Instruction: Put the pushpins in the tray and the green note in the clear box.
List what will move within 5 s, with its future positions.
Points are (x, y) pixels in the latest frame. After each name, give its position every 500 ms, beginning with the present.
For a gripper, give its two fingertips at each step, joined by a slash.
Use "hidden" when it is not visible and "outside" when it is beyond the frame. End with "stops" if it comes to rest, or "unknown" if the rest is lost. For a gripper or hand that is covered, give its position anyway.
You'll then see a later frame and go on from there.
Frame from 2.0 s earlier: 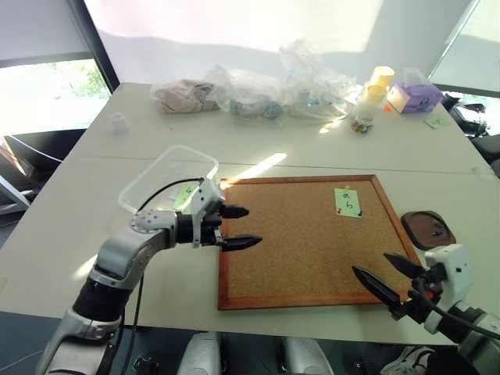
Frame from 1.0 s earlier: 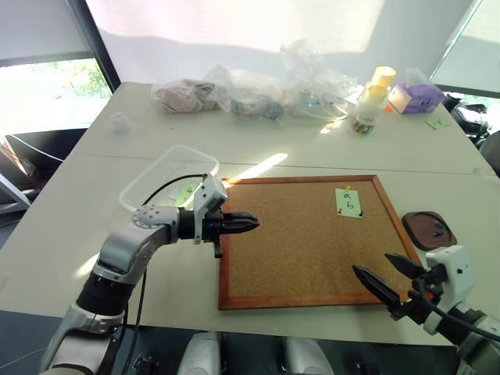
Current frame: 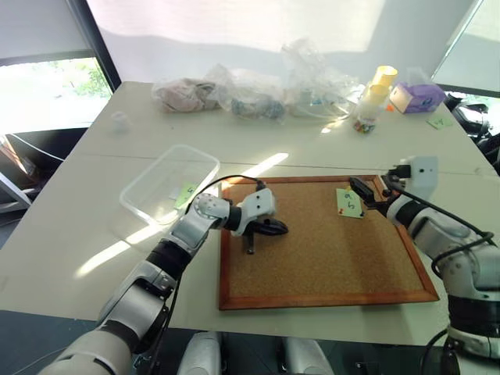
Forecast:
yellow pushpin: (347, 187) hidden hidden hidden hidden hidden hidden (439, 226) hidden (438, 225) (438, 225)
right gripper: (349, 178)/(382, 175) (339, 183)/(364, 179) (345, 184)/(350, 184) (347, 183)/(350, 183) (354, 177)/(357, 177) (422, 212)/(425, 212) (427, 221)/(430, 220) (410, 214)/(441, 215) (392, 204)/(429, 208) (348, 208)/(374, 207) (357, 208)/(361, 208)

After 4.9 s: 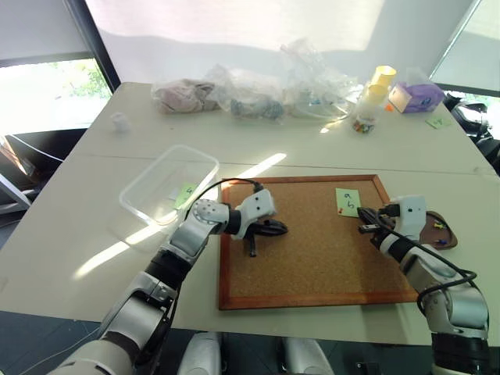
right gripper: (357, 208)/(361, 208) (359, 208)/(362, 208) (398, 194)/(402, 194) (407, 206)/(422, 206) (412, 215)/(440, 216) (419, 201)/(447, 214) (388, 203)/(422, 207) (342, 206)/(372, 203) (325, 208)/(347, 203) (333, 207)/(340, 205) (340, 201)/(343, 200)

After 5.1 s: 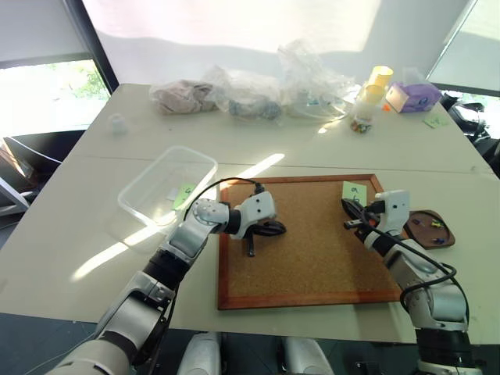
green note marked a b: (354, 197) (368, 180) (364, 164) (350, 170) (343, 172) (328, 177) (320, 188) (323, 187) (320, 187) (225, 133) (174, 151)
left gripper: (286, 230)/(285, 228) (316, 177)/(302, 161) (346, 148)/(336, 149) (359, 151)/(345, 155) (347, 162)/(344, 162) (334, 164)/(331, 165) (326, 176)/(323, 177) (329, 175)/(327, 176) (326, 175)/(323, 176) (233, 124)/(231, 123) (183, 143)/(179, 137)
right gripper: (341, 199)/(344, 198) (353, 187)/(356, 186) (348, 174)/(351, 173) (334, 179)/(337, 177) (334, 178)/(337, 177) (352, 163)/(355, 162) (426, 222)/(429, 221) (424, 216)/(430, 216) (425, 207)/(461, 220) (338, 201)/(368, 194) (288, 207)/(313, 188)

